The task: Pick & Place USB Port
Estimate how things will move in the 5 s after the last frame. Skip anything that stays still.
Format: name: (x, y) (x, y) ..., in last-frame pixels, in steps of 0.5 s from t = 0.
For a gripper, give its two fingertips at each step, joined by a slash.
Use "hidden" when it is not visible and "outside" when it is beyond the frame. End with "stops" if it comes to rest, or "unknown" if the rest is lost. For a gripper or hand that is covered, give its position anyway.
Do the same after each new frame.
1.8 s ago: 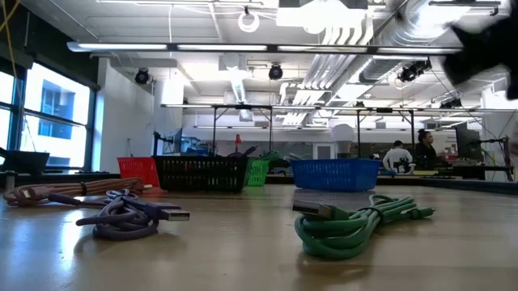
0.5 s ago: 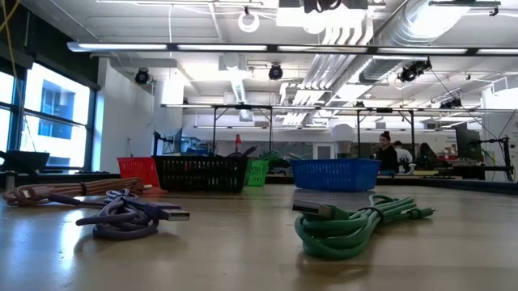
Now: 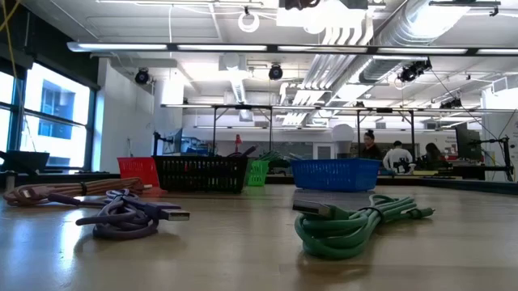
pink USB cable: (303, 2) (285, 3) (267, 4) (269, 7) (241, 26) (216, 59) (193, 95) (170, 131) hidden hidden hidden
robot's left gripper: outside outside outside outside outside (189, 17)/(189, 17) (168, 89)/(169, 89) (163, 144)/(164, 144) (151, 156)/(154, 156) (150, 150)/(160, 146) (108, 123)/(120, 108)

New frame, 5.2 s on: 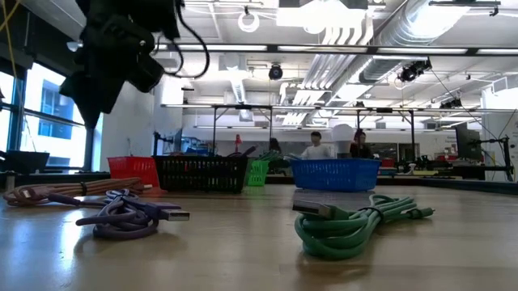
pink USB cable: (76, 192) (76, 192) (76, 192) (102, 163) (128, 134) (154, 105) (156, 148) (160, 157) stops
robot's left gripper: (93, 123)/(107, 111) (80, 136)/(98, 130) (75, 182)/(98, 183) (88, 194)/(89, 195) (140, 66)/(141, 67) (152, 105)/(153, 105) (146, 154)/(146, 155) (146, 156)/(155, 157) (158, 111)/(169, 107) (162, 60)/(153, 44) (162, 76)/(127, 65)

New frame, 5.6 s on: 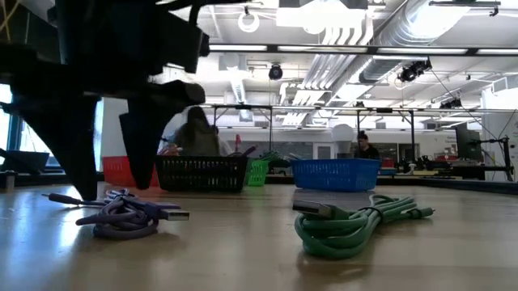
purple USB cable: (123, 214) (137, 207) (162, 175) (221, 68) (224, 71) (218, 129) (216, 157) (223, 157) stops
robot's left gripper: (142, 184)/(95, 194) (153, 213)/(115, 221) (155, 204)/(153, 205) (233, 43)/(233, 43) (226, 72)/(227, 73) (214, 139)/(214, 139) (208, 151)/(209, 151) (212, 117)/(218, 107) (113, 62)/(85, 20) outside outside

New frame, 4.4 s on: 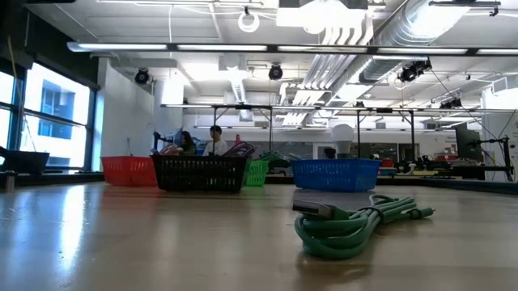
blue-gray USB cable: hidden hidden hidden hidden hidden hidden (202, 27) (237, 33) (271, 38) (291, 41) (290, 41)
robot's left gripper: outside outside outside outside outside outside outside (288, 43)/(288, 43) (301, 21)/(301, 21) (307, 3)/(307, 2) (306, 0)/(306, 0)

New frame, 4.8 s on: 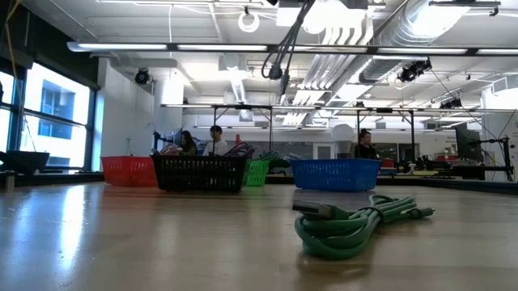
blue-gray USB cable: (290, 41) (290, 41) (316, 74) (342, 107) (354, 125) (337, 137) (325, 141) hidden hidden hidden hidden
robot's left gripper: outside (305, 3)/(304, 1) (293, 20)/(291, 11) (202, 54)/(197, 47) (173, 85)/(166, 81) (158, 94)/(151, 89) (146, 94)/(139, 92) (91, 91)/(82, 93) (12, 131)/outside (31, 146)/outside (77, 137)/(53, 132)
robot's right gripper: outside outside (337, 20)/(337, 20) (345, 81)/(345, 81) (356, 95)/(356, 95) (336, 116)/(337, 116) (323, 112)/(326, 112) (315, 49)/(301, 72) (374, 4)/(324, 22) (401, 151)/(347, 150) (412, 241)/(363, 230)

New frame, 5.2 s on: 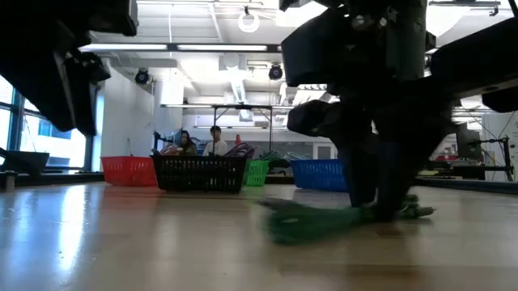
green USB cable: (342, 219) (364, 50) hidden hidden hidden (238, 49) (240, 81) (224, 130) hidden hidden hidden
robot's left gripper: (89, 133)/(68, 127) (199, 22)/(190, 14) outside outside outside outside (249, 80)/(249, 81) (224, 130)/(224, 131) (228, 149)/(228, 150) (243, 110)/(243, 112) outside
robot's right gripper: (385, 233)/(364, 228) (370, 63)/(369, 63) outside outside outside outside outside outside outside outside outside

